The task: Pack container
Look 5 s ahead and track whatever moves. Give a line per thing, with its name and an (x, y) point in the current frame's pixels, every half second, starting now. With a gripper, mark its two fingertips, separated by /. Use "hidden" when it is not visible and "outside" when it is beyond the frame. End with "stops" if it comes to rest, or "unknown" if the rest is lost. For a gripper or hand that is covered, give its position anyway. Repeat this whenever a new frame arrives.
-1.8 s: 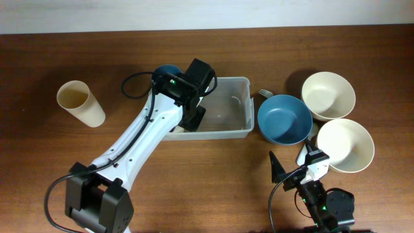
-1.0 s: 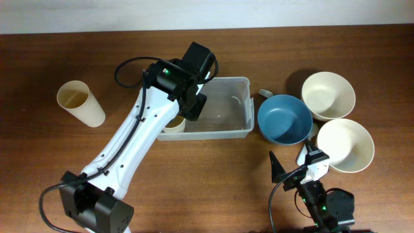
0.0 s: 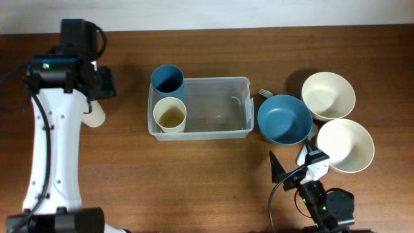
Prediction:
cream cup: (81, 103) (81, 103) (81, 103) (82, 101) (85, 94) (89, 86) hidden (141, 105) (159, 109) (177, 113) (178, 114)
robot's left gripper: (77, 94)/(104, 88) (83, 98)/(104, 94) (75, 90)/(97, 88) (81, 99)/(96, 97) (95, 101)/(95, 101) (103, 82)/(103, 82) (142, 94)/(142, 94) (163, 105)/(163, 105) (176, 109)/(176, 109) (179, 107)/(179, 107) (182, 104)/(182, 104)

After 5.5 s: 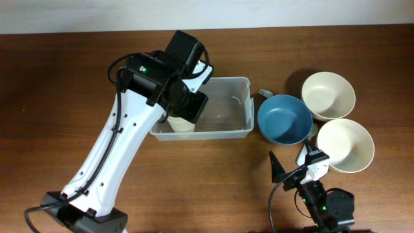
robot's left gripper: (183, 102)/(200, 111) (186, 104)/(196, 109) (190, 110)/(197, 114) (189, 112)/(196, 116) (190, 116)/(194, 119) (190, 118)/(190, 118) (188, 117)/(188, 117) (184, 112)/(193, 116) (184, 112)/(193, 117) (180, 106)/(190, 112) (177, 103)/(186, 109)

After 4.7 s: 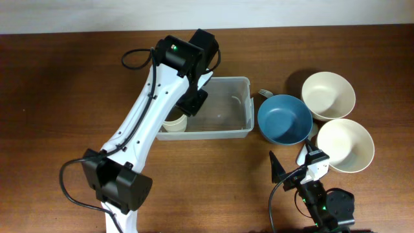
robot's left gripper: (178, 104)/(188, 110) (177, 100)/(187, 106) (178, 98)/(187, 104) (188, 89)/(199, 95) (204, 93)/(216, 100) (204, 95)/(218, 104) (197, 96)/(211, 105) (201, 92)/(216, 101) (168, 69)/(190, 77) (80, 69)/(122, 65) (81, 72)/(122, 67)

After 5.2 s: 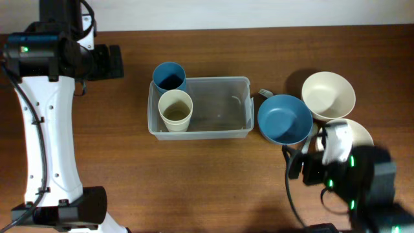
robot's right gripper: (283, 148)/(318, 143) (271, 135)/(303, 133) (300, 122)/(332, 131) (298, 113)/(325, 124) (289, 116)/(313, 125) (295, 119)/(314, 126) (301, 127)/(305, 128) (300, 131)/(300, 131) (311, 121)/(312, 121) (307, 122)/(312, 123) (299, 126)/(305, 128)

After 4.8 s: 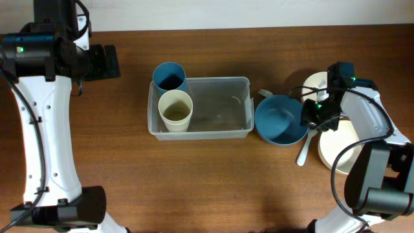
blue bowl: (282, 120) (282, 120) (281, 120) (281, 121) (285, 123) (284, 122) (285, 124) (285, 124) (283, 126) (283, 118) (285, 104)
robot's right gripper: (301, 124)/(308, 126) (298, 131)/(302, 133) (300, 131)/(300, 131) (300, 134)/(300, 134) (309, 130)/(309, 130) (309, 128)/(309, 128) (304, 130)/(308, 132) (299, 136)/(303, 138) (300, 139)/(300, 139) (304, 130)/(304, 130) (307, 116)/(307, 116)

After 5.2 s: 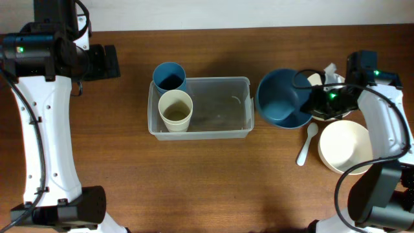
blue bowl: (285, 98) (260, 100) (235, 102) (222, 103) (218, 107) stops
robot's right gripper: (300, 109)/(300, 109) (261, 102)/(261, 102) (243, 104)/(243, 104) (239, 105)/(239, 105) (230, 105)/(241, 106) (230, 106)/(241, 106) (229, 88)/(241, 88) (271, 81)/(298, 84) (334, 78)/(360, 90) (338, 97)/(360, 113) (338, 103)/(356, 118)

